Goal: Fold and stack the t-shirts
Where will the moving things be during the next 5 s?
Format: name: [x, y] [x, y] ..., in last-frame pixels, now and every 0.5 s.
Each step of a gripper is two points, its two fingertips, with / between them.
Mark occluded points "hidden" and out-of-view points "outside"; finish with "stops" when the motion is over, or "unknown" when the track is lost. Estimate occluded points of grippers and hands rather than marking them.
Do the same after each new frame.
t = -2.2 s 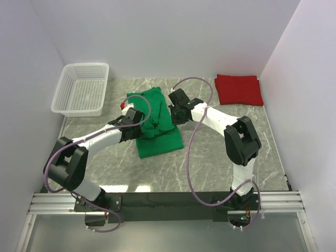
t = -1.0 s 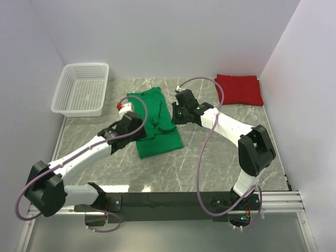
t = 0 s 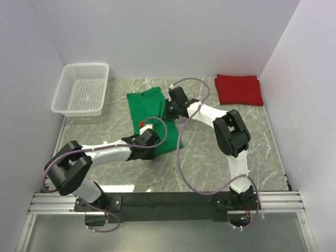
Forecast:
robot's left gripper: [152, 156]/[154, 156] [148, 145]/[151, 145] [138, 137]/[141, 136] [132, 118]/[143, 115] [141, 147]/[146, 145] [143, 154]/[143, 154] [142, 154]/[143, 154] [138, 155]/[139, 154] [136, 133]/[137, 133] [131, 135]/[134, 134] [140, 109]/[150, 107]
robot's right gripper: [163, 119]/[163, 119] [169, 121]/[170, 121] [177, 134]/[179, 134] [174, 137]/[175, 137] [155, 147]/[156, 147] [159, 150]/[159, 150] [171, 147]/[172, 147] [175, 150]/[175, 151] [168, 120]/[169, 120] [169, 125]/[170, 126] [180, 125]/[185, 126]

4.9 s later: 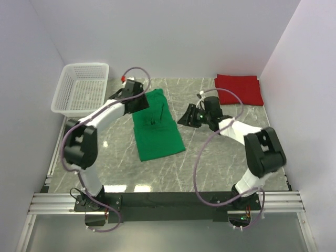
green t-shirt: [156, 126] [156, 126] [164, 131] [164, 131] [164, 131] [164, 131] [164, 131] [164, 131] [164, 138] [163, 155] [162, 146]
robot's left gripper: [137, 110]/[147, 107] [152, 118]/[160, 118] [162, 122]/[172, 122] [137, 127]/[155, 123] [129, 160]/[144, 157] [133, 159]/[148, 157] [135, 159]/[149, 158] [142, 160]/[146, 159] [146, 170]/[146, 170] [143, 179]/[143, 179] [141, 151]/[141, 151]
robot's right gripper: [178, 122]/[183, 124] [189, 139]/[195, 140] [194, 144]/[201, 146] [192, 150]/[201, 152] [183, 159]/[191, 161] [181, 160]/[189, 161] [181, 161]/[188, 162] [182, 161]/[183, 161] [185, 170]/[185, 170] [190, 176]/[190, 176] [183, 147]/[183, 147]

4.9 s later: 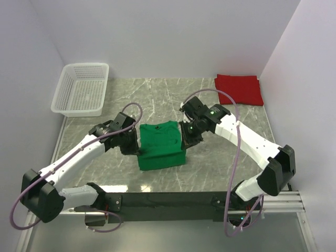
green t-shirt: [162, 146] [162, 144] [161, 143] [162, 142] [162, 141] [162, 141] [162, 140] [162, 137] stops
robot's left gripper: [140, 154]/[140, 154] [142, 142]/[142, 142] [142, 138]/[142, 138] [143, 137]/[143, 137] [141, 135]/[145, 134] [132, 129]/[143, 128] [147, 127]/[151, 127] [148, 123]/[152, 122] [140, 119]/[148, 116] [145, 154]/[147, 153] [141, 153]/[145, 152]
robot's right gripper: [183, 149]/[183, 149] [181, 138]/[181, 138] [180, 135]/[180, 135] [180, 133]/[180, 133] [180, 130]/[183, 130] [178, 123]/[183, 123] [169, 131]/[173, 131] [175, 122]/[178, 123] [169, 122]/[171, 123] [159, 147]/[162, 148] [167, 145]/[170, 146]

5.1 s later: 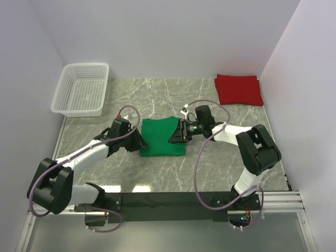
green t-shirt: [163, 138] [163, 138] [164, 137] [163, 137] [163, 137] [163, 137] [163, 137] [163, 137] [163, 137] [165, 134] [179, 119]
robot's left gripper: [143, 147]/[147, 146] [145, 139]/[149, 137] [146, 124]/[150, 122] [141, 126]/[147, 123] [162, 136]/[174, 142] [178, 151]/[185, 161] [179, 153]/[179, 153] [177, 144]/[177, 144] [179, 146]/[179, 146] [179, 143]/[183, 146] [143, 120]/[160, 122]
robot's right gripper: [169, 142]/[170, 142] [175, 151]/[176, 152] [175, 116]/[177, 117] [180, 122]/[182, 124] [205, 122]/[215, 127] [212, 142]/[224, 149] [207, 143]/[217, 150] [194, 136]/[199, 146] [174, 131]/[179, 141] [172, 136]/[172, 136] [190, 113]/[190, 113]

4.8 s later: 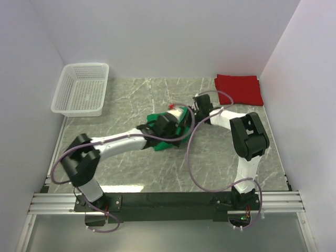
green t-shirt: [170, 130] [197, 98] [217, 91] [233, 86] [234, 87] [236, 89] stops
robot's left gripper: [165, 132]/[180, 139] [111, 124]/[127, 119] [110, 139]/[127, 133] [112, 144]/[128, 138] [113, 148]/[129, 142] [114, 148]/[129, 143] [113, 143]/[129, 137] [99, 130]/[116, 122] [64, 129]/[82, 116] [47, 135]/[65, 123] [54, 131]/[68, 118]
robot's right gripper: [179, 126]/[179, 126] [205, 94]/[205, 94] [224, 85]/[224, 85] [242, 80]/[242, 80] [245, 86]/[245, 86] [245, 87]/[250, 87] [251, 85]/[261, 88] [250, 73]/[261, 79] [254, 81]/[270, 89] [257, 111]/[274, 118] [254, 111]/[272, 116]

